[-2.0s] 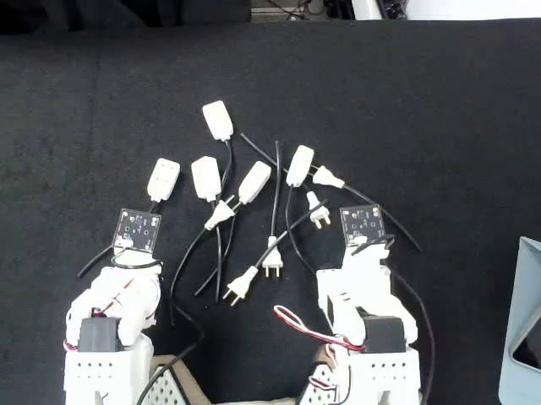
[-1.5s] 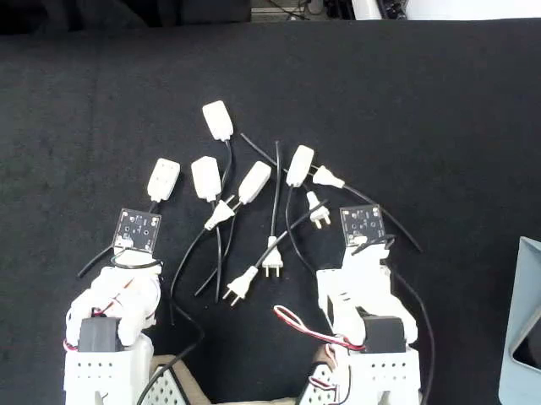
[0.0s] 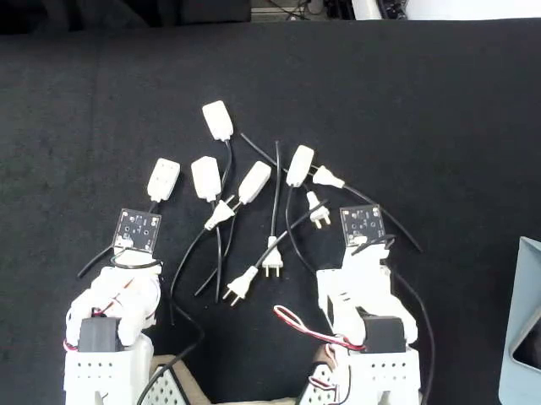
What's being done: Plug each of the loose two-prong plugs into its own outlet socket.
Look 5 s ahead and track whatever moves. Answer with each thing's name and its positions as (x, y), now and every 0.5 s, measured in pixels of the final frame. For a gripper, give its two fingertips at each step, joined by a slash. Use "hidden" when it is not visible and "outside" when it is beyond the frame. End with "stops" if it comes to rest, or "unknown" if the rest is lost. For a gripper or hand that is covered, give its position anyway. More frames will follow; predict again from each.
right gripper: (350, 247)/(357, 246) (350, 247)/(357, 246) (350, 247)/(357, 246) (350, 247)/(357, 246) (330, 248)/(361, 241) (330, 241)/(358, 235) (337, 215)/(367, 209) (330, 199)/(360, 190) (311, 183)/(340, 175) (304, 189)/(332, 180) (306, 201)/(333, 192)

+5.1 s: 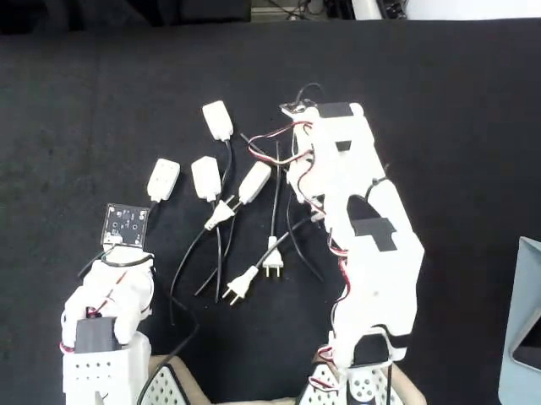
white two-prong plug: (318, 210) (322, 210) (320, 186) (335, 201) (333, 220) (332, 238) (328, 266) (329, 267) (328, 267) (316, 251) (315, 271)
white outlet socket: (298, 166) (299, 167) hidden (314, 142) (311, 148) (307, 154) (306, 155) (306, 155) (306, 155) hidden (301, 154)
white two-prong plug: (241, 284) (241, 284) (235, 287) (233, 293) (237, 293) stops
right gripper: (307, 204)/(334, 195) (314, 205)/(332, 198) (314, 179)/(331, 173) (325, 192)/(343, 186) (324, 211)/(342, 204) (323, 229)/(341, 223) (320, 252)/(337, 246) (316, 262)/(341, 254) (320, 262)/(337, 256) (309, 244)/(325, 237) (304, 262)/(324, 254)

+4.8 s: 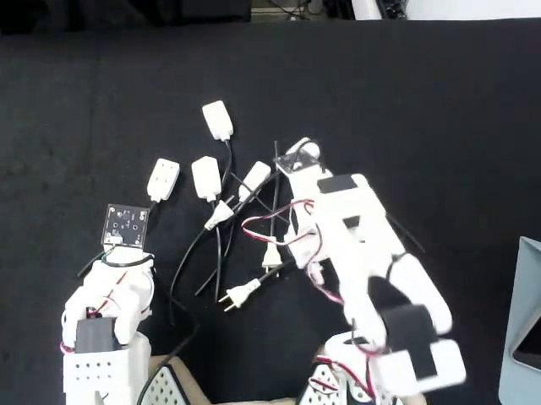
white two-prong plug: (314, 269) (316, 273) (316, 273) (314, 276) (302, 244) (299, 225) (304, 211) (273, 222) (262, 226) (259, 227) (256, 228)
left gripper: (126, 244)/(133, 245) (126, 244)/(133, 245) (126, 244)/(133, 245) (126, 244)/(133, 245) (122, 231)/(129, 232) (107, 183)/(113, 183) (147, 169)/(152, 169) (196, 177)/(202, 179) (202, 177)/(208, 179) (197, 175)/(203, 177) (192, 173)/(199, 174)
right gripper: (304, 259)/(322, 252) (303, 266)/(327, 256) (303, 267)/(327, 258) (305, 267)/(322, 260) (296, 244)/(310, 238) (290, 225)/(302, 218) (293, 207)/(305, 199) (258, 216)/(270, 207) (247, 221)/(260, 212) (245, 223)/(257, 213) (243, 225)/(255, 215)

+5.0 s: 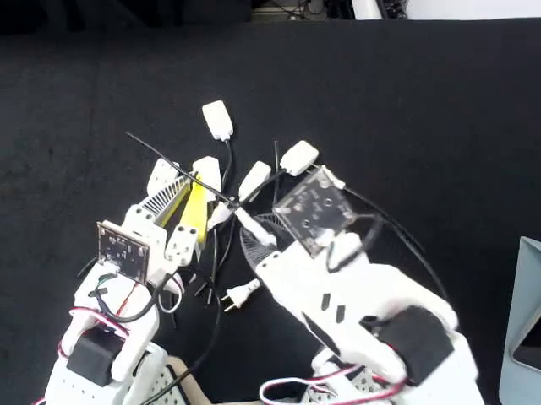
white two-prong plug: (256, 228) (247, 232) (239, 237) (232, 241) (235, 243) (259, 216) (268, 205) stops
white outlet socket: (163, 180) (163, 180) (163, 180) (163, 180) (163, 180) (163, 180) (163, 180) (163, 180) (160, 182) (161, 197) (175, 227)
left gripper: (192, 173)/(199, 174) (190, 179)/(204, 182) (188, 186)/(209, 191) (189, 192)/(216, 199) (203, 197)/(232, 209) (132, 176)/(162, 177) (121, 174)/(154, 173) (142, 180)/(175, 184) (147, 180)/(172, 189) (150, 196)/(170, 206) (160, 225)/(180, 239)
right gripper: (243, 225)/(255, 215) (235, 232)/(248, 222) (228, 239)/(240, 230) (223, 245)/(235, 236) (225, 248)/(237, 240) (251, 220)/(264, 214) (262, 210)/(275, 204) stops

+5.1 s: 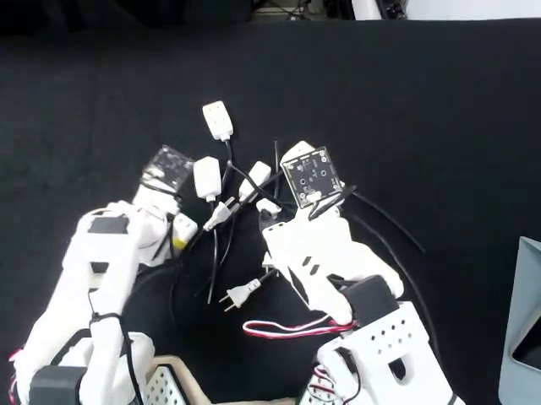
white two-prong plug: (268, 205) (252, 204) hidden hidden hidden hidden hidden (183, 220) (183, 220) (181, 218) (178, 215)
white outlet socket: (178, 233) (175, 234) (174, 234) (174, 234) (173, 235) (172, 235) (172, 235) (174, 234) (174, 234) (174, 232) (172, 214)
left gripper: (162, 231)/(183, 246) (109, 223)/(145, 224) (92, 230)/(131, 226) (81, 236)/(118, 228) (76, 236)/(114, 225) (76, 236)/(115, 226) (76, 236)/(115, 226) (77, 235)/(131, 233) (134, 241)/(181, 255) (153, 232)/(178, 244) (161, 207)/(182, 218)
right gripper: (262, 210)/(275, 204) (245, 209)/(258, 201) (211, 210)/(222, 201) (188, 216)/(199, 207) (181, 223)/(192, 214) (180, 225)/(191, 216) (178, 225)/(192, 213) (184, 214)/(205, 195) (285, 192)/(312, 181) (288, 199)/(316, 188) (288, 199)/(316, 188)

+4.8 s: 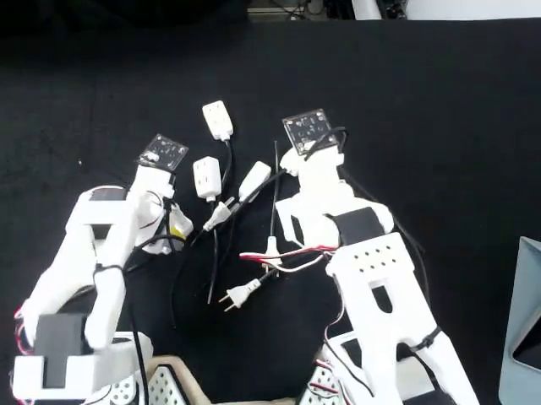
white two-prong plug: (178, 215) hidden hidden hidden (178, 102) hidden hidden hidden hidden (175, 89) hidden
white outlet socket: (174, 230) (170, 189) (165, 148) (164, 115) (175, 112) (178, 111) hidden hidden hidden hidden hidden
white outlet socket: (218, 121) (218, 121) (218, 121) (218, 121) (218, 121) (218, 121) (218, 121) (214, 119) (209, 119) (203, 116) (193, 100)
white outlet socket: (206, 178) (206, 178) (206, 178) (206, 178) (206, 178) (206, 178) (206, 178) (210, 179) (203, 180) (188, 181) (182, 181)
left gripper: (162, 224)/(183, 236) (158, 181)/(180, 191) (154, 139)/(176, 146) (150, 102)/(175, 107) (149, 85)/(186, 87) (172, 85)/(212, 90) (190, 104)/(227, 110) (193, 114)/(230, 119) (194, 114)/(226, 118) (193, 111)/(217, 115) (178, 90)/(202, 92)

